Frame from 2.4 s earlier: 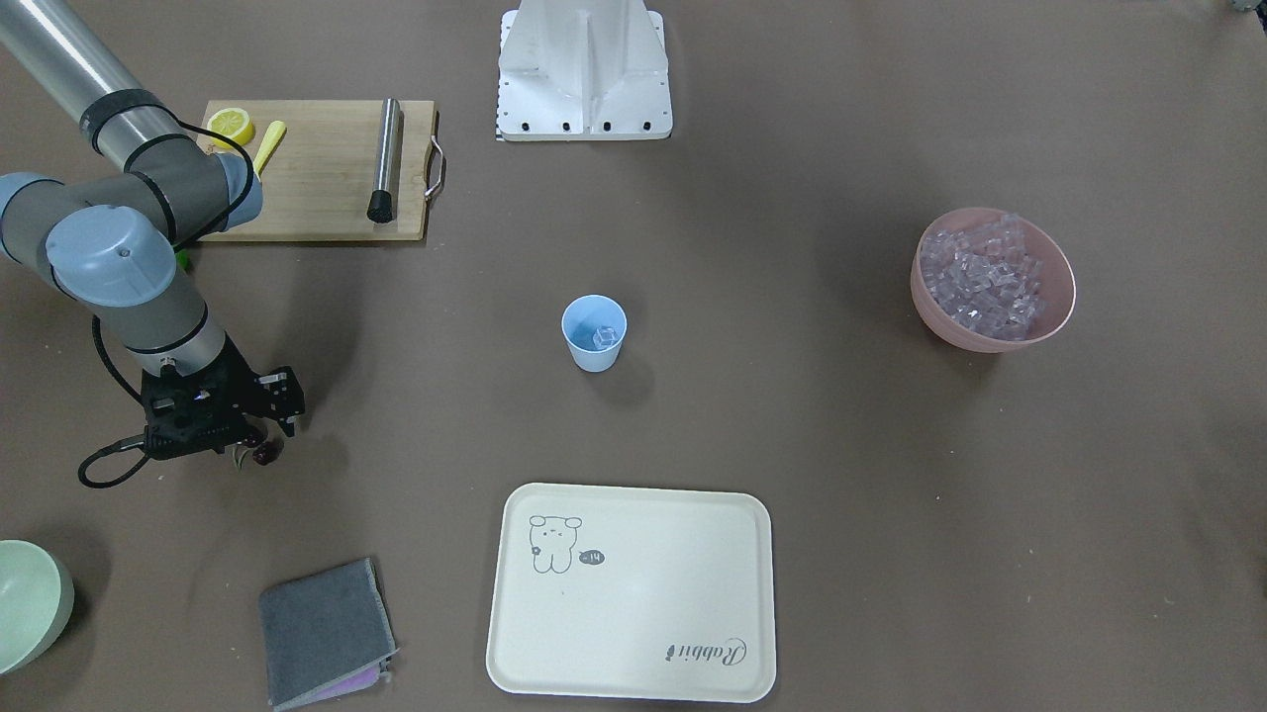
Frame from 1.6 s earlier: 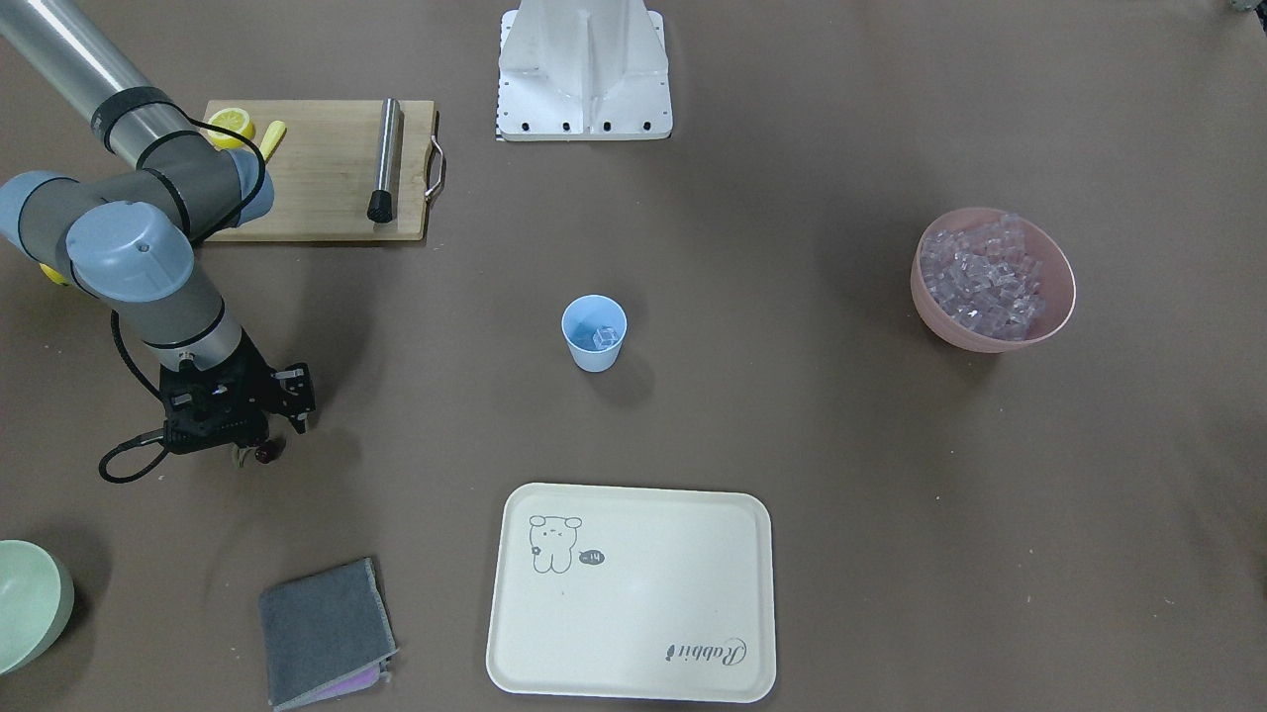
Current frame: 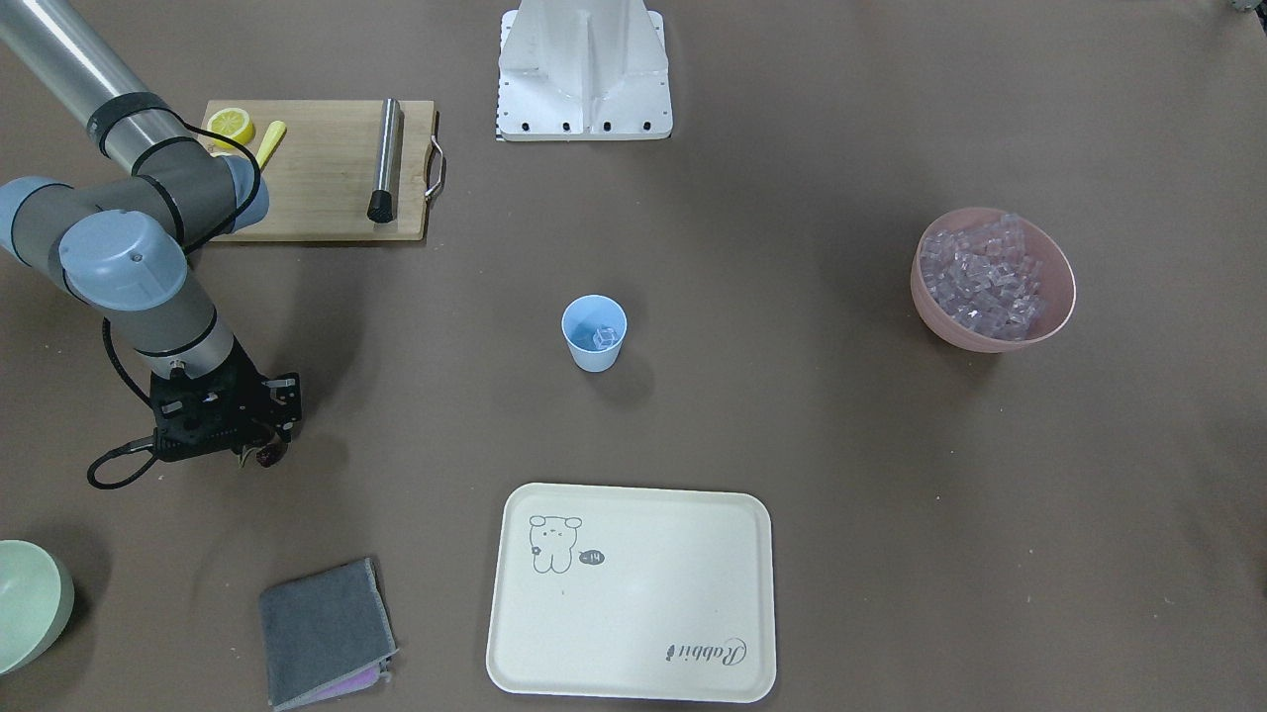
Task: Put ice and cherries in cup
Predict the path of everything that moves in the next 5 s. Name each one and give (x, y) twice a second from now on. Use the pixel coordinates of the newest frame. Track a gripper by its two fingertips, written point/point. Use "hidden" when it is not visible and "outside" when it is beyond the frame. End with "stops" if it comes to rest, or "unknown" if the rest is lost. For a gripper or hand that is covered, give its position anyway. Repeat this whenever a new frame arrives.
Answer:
dark red cherry: (269, 453) (272, 458) (286, 456) (329, 440) (374, 423) (496, 371) (557, 343) (574, 331) (591, 319) (590, 325) (584, 332)
robot's right gripper: (287, 440)/(238, 452) (270, 446)/(254, 449) (251, 453)/(234, 457) (241, 441)/(224, 444) (347, 410)/(330, 416) (486, 354)/(471, 361) (576, 308)/(563, 316) (597, 296)/(585, 303) (595, 302)/(583, 308) (597, 297)/(576, 308) (619, 273)/(558, 308)

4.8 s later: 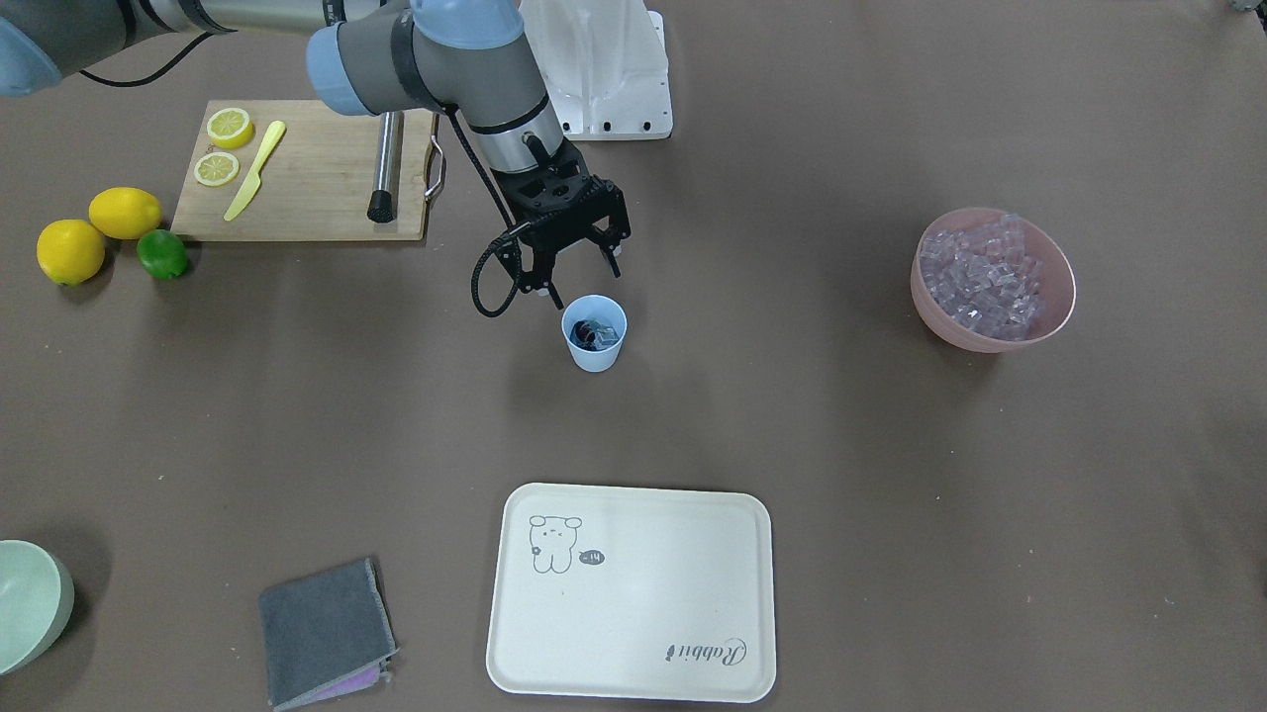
robot's right gripper: (615, 279)/(564, 307) (599, 288)/(527, 326) (458, 344)/(371, 384) (270, 382)/(171, 414) (77, 363)/outside (3, 356)/outside outside outside outside outside outside

